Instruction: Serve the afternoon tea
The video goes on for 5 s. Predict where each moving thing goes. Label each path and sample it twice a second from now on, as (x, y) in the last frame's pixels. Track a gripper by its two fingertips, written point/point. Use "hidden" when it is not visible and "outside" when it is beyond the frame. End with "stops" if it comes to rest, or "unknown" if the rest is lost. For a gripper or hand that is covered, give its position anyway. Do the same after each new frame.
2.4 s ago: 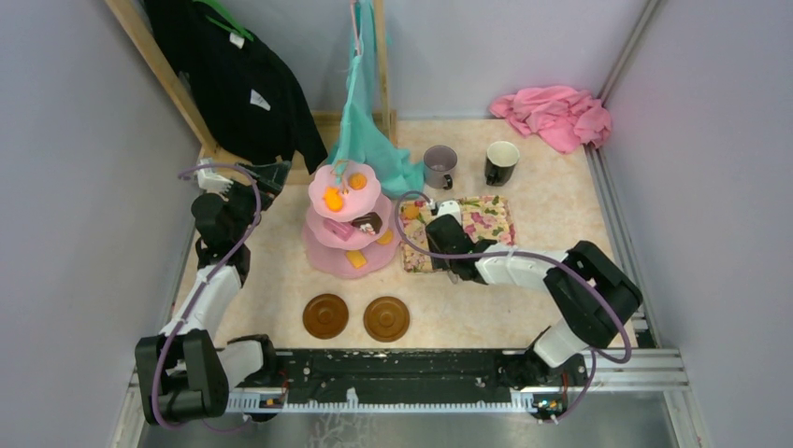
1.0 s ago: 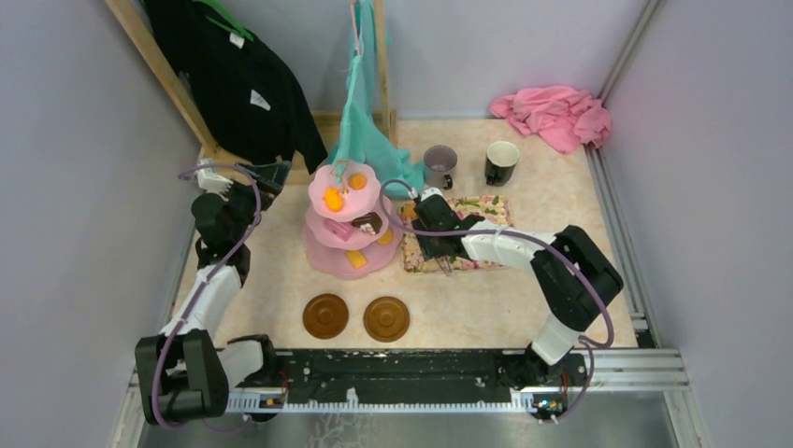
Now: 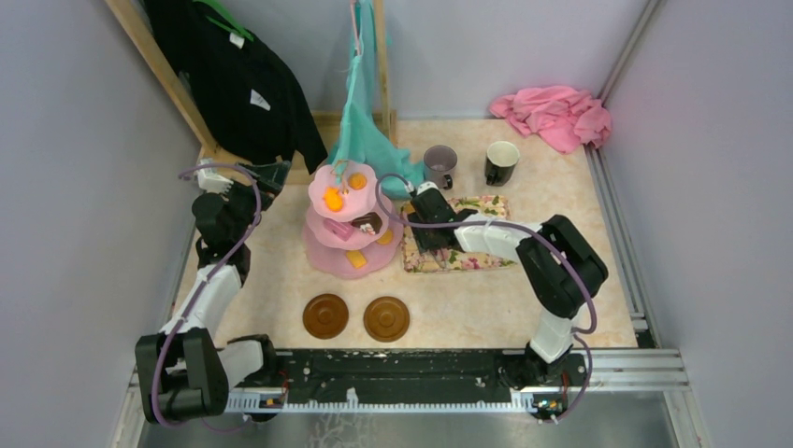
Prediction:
metal tongs: (430, 238) (429, 235) (429, 235) (433, 238) (438, 240) (443, 242) (441, 253) (422, 278) (368, 284) (353, 279) (341, 273)
robot's left gripper: (275, 178)/(287, 162) (276, 178)/(288, 162) (276, 179)/(288, 162) (276, 179)/(288, 162) (276, 179)/(288, 162) (276, 179)/(288, 162) (277, 182)/(289, 165) (273, 185)/(285, 167) (273, 189)/(283, 169) (267, 191)/(277, 170) (247, 205)/(256, 179)
robot's right gripper: (422, 243)/(437, 238) (419, 241)/(435, 234) (419, 238)/(436, 232) (420, 232)/(433, 228) (426, 238)/(437, 234) (434, 241)/(444, 238) (435, 245)/(447, 241) (411, 273)/(423, 268) (364, 283)/(376, 278) (333, 283)/(345, 278) (320, 277)/(332, 274)

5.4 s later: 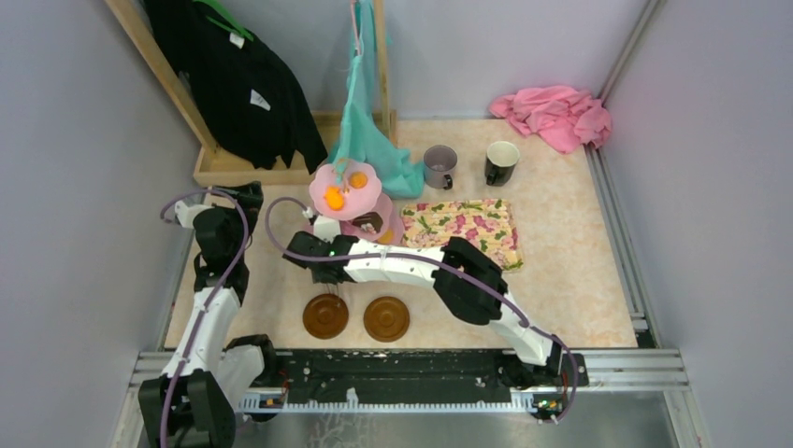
metal tongs: (331, 267) (329, 270) (329, 271) (330, 269) (333, 273) (337, 279) (340, 285) (362, 293) (411, 273) (444, 239) (438, 232)
robot's right gripper: (324, 271)/(336, 268) (321, 269)/(336, 266) (320, 268)/(336, 265) (323, 270)/(337, 267) (326, 274)/(339, 271) (323, 273)/(336, 270) (328, 277)/(335, 275) (357, 284)/(363, 282) (402, 261)/(408, 260) (447, 243)/(453, 243) (444, 240)/(450, 238)

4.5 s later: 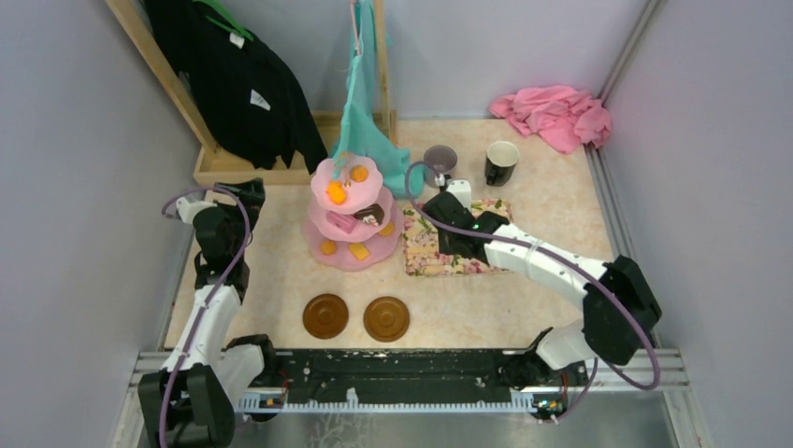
metal tongs: (446, 236) (437, 231) (436, 231) (436, 231) (435, 231) (437, 231) (456, 233) (485, 235) (496, 235) stops
floral tray: (461, 238) (461, 238) (461, 238) (461, 238) (461, 238) (463, 238) (482, 239) (512, 240) (524, 241) stops
robot's right gripper: (447, 243)/(453, 242) (443, 239)/(451, 238) (436, 240)/(454, 236) (449, 227)/(462, 226) (486, 234)/(486, 234) (507, 235)/(507, 235) (536, 237)/(536, 238) (566, 240)/(566, 240) (580, 243)/(580, 243) (570, 193)/(571, 194) (527, 180)/(538, 189)

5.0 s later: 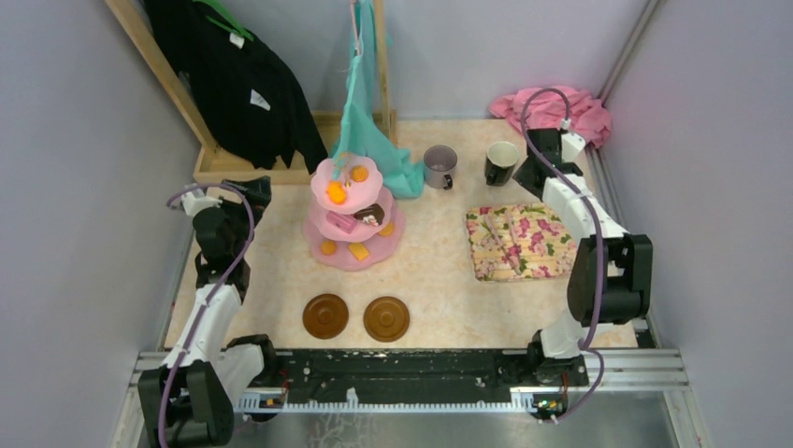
brown saucer: (325, 316) (325, 316) (325, 316) (325, 316) (325, 316) (325, 316) (325, 316) (326, 316) (331, 314) (337, 312) (344, 309)
robot's left gripper: (252, 200)/(266, 177) (250, 197)/(264, 175) (268, 198)/(282, 186) (293, 232)/(293, 232) (320, 267)/(320, 267) (336, 301)/(336, 301) (328, 320)/(328, 320) (322, 321)/(322, 321) (326, 316)/(326, 316) (337, 309)/(337, 309) (351, 306)/(351, 306)
robot's right gripper: (524, 179)/(536, 187) (505, 169)/(516, 176) (448, 208)/(454, 209) (418, 243)/(418, 243) (398, 277)/(399, 277) (393, 296)/(393, 296) (390, 302)/(391, 302) (385, 312)/(385, 312) (385, 320)/(385, 319) (383, 316)/(383, 316) (394, 305)/(394, 305)

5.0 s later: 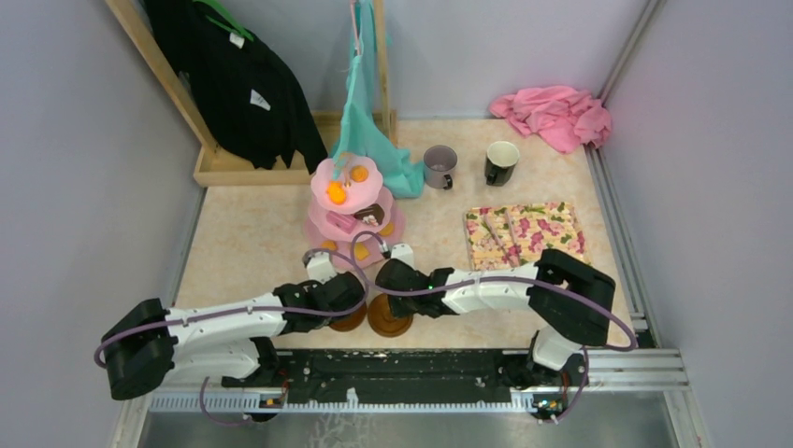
brown saucer: (343, 309) (363, 301) (379, 293) (386, 292) stops
brown saucer: (390, 314) (407, 302) (424, 292) (434, 288) (439, 288) (445, 288) stops
robot's left gripper: (349, 306)/(349, 306) (370, 298)/(370, 298) (387, 290)/(387, 290) (392, 286)/(392, 286) (391, 285)/(391, 285) (391, 283)/(391, 283) (390, 277)/(392, 276) (390, 265)/(405, 267) (334, 212)/(372, 215) (316, 203)/(353, 207) (306, 209)/(345, 208)
robot's right gripper: (393, 306)/(394, 306) (413, 293)/(413, 293) (431, 285)/(432, 285) (439, 282)/(439, 282) (449, 287)/(449, 287) (446, 288)/(451, 288) (439, 277)/(449, 276) (448, 226)/(460, 225) (470, 186)/(486, 189) (480, 172)/(495, 176) (482, 169)/(496, 173)

